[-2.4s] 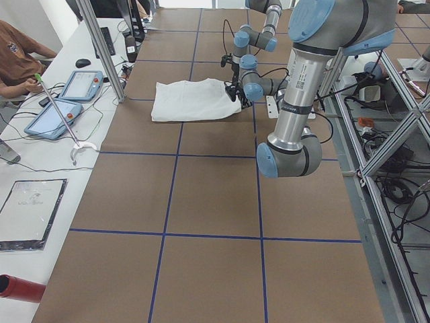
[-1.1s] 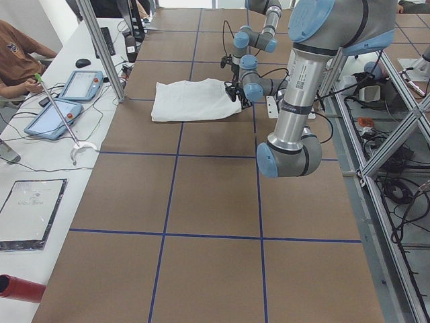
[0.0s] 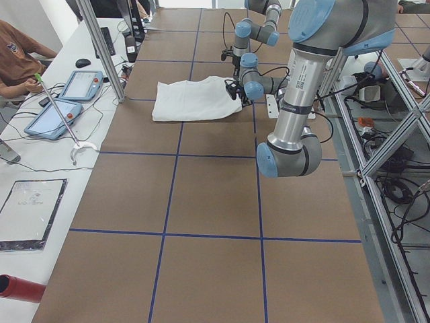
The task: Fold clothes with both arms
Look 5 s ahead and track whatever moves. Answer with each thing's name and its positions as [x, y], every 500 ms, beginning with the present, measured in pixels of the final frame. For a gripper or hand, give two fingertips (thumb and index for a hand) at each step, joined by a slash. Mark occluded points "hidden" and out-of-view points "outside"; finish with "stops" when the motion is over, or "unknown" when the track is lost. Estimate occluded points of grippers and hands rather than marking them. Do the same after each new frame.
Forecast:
white cloth: [196, 100] [208, 100] [214, 101] [212, 101] [210, 102] [208, 102] [206, 102] stops
robot's left gripper: [243, 107]/[243, 106] [253, 97]/[253, 97] [264, 91]/[264, 90] [256, 92]/[256, 92] [235, 92]/[235, 91] [219, 91]/[219, 91] [205, 93]/[205, 92] [198, 98]/[198, 98] [196, 101]/[196, 100] [196, 104]/[195, 100] [193, 110]/[188, 97]
robot's right gripper: [236, 84]/[236, 84] [245, 78]/[246, 77] [256, 73]/[256, 72] [245, 74]/[246, 73] [229, 74]/[229, 73] [217, 72]/[217, 72] [208, 75]/[209, 74] [201, 76]/[201, 75] [198, 80]/[199, 79] [196, 83]/[199, 80] [194, 84]/[199, 77]

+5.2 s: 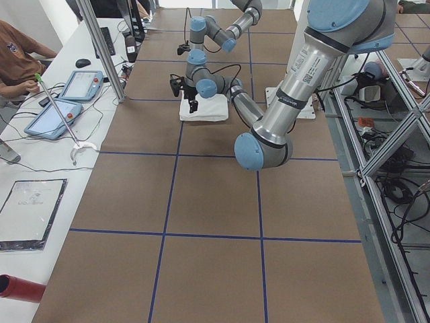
human hand on the right: outside outside outside [37, 10]/[43, 10] [36, 39]/[44, 44] outside outside outside outside outside outside
robot's left gripper: [191, 113]/[186, 100] [179, 128]/[177, 114] [166, 156]/[169, 140] [164, 185]/[171, 168] [172, 214]/[181, 194] [173, 225]/[183, 204] [182, 239]/[189, 216] [187, 236]/[193, 214] stops
robot's right gripper: [192, 82]/[197, 75] [183, 63]/[185, 56] [188, 39]/[187, 32] [197, 21]/[196, 16] [210, 13]/[208, 8] [214, 7]/[213, 3] [215, 6]/[215, 1] [216, 5]/[216, 0] [217, 5]/[217, 1] stops

